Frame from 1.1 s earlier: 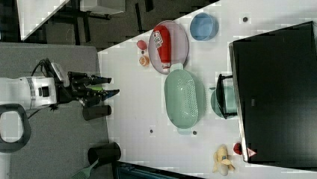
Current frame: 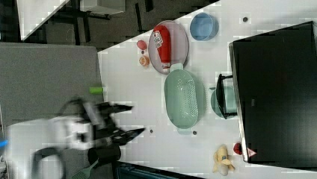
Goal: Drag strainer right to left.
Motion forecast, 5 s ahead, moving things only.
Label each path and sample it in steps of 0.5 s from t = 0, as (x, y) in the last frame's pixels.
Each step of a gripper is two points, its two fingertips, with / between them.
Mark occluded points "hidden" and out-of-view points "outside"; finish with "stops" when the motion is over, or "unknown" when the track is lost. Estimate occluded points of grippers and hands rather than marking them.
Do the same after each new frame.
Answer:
green oval strainer: (184, 99) (184, 99) (184, 99) (184, 101) (182, 102) (176, 103) (164, 106) (154, 107) (146, 106) (139, 105) (135, 106)
black robot gripper: (133, 107)/(146, 129) (158, 100)/(167, 121) (178, 95)/(184, 115) (184, 97)/(188, 116) (184, 99)/(186, 117) (176, 100)/(178, 118) (164, 103)/(166, 120) (154, 104)/(156, 121) (146, 102)/(148, 119) (139, 101)/(140, 117) (135, 102)/(136, 118)

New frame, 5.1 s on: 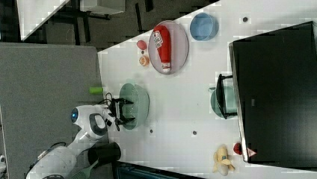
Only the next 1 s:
black robot gripper: (134, 103)/(135, 118) (130, 102)/(132, 118) (127, 102)/(130, 118)

